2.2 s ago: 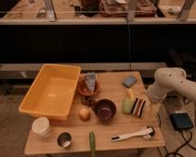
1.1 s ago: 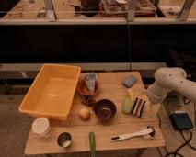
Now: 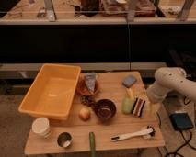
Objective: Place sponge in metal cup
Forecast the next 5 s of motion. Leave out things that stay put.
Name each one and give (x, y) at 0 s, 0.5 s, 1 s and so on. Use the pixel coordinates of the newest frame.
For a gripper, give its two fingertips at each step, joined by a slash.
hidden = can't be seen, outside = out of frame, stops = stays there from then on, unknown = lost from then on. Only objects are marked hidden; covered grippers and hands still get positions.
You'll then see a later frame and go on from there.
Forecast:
robot's right gripper: (149, 114)/(139, 95) (144, 103)/(134, 86) (137, 91)/(127, 76) (138, 90)/(128, 76) (137, 91)/(127, 77) (137, 90)/(125, 77) (135, 88)/(123, 77) (133, 89)/(121, 78) (129, 88)/(121, 82) (125, 85)/(125, 85) (126, 84)/(125, 83)

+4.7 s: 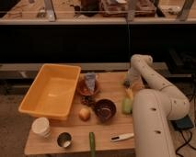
blue-gray sponge: (129, 81) (130, 78) (132, 76) (131, 75) (125, 76) (104, 83) (85, 98) (77, 103) (65, 115) (52, 126) (58, 131)
robot's right gripper: (125, 85)/(125, 85) (126, 81)/(126, 81) (128, 82)/(127, 81) (127, 82)/(126, 81) (123, 84)/(122, 84) (105, 95)/(104, 95) (90, 112)/(88, 112) (87, 115)/(86, 115) (69, 128)/(68, 129) (63, 136)/(61, 138) (77, 137)/(76, 138)

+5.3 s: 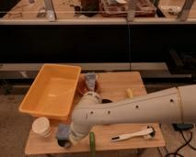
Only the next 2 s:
blue-gray sponge: (64, 132) (59, 133) (59, 134) (58, 135) (58, 139)
robot's right gripper: (77, 140)/(76, 141) (73, 141)/(72, 143) (74, 140)/(70, 146) (79, 134)/(64, 153) (80, 133)/(62, 154)

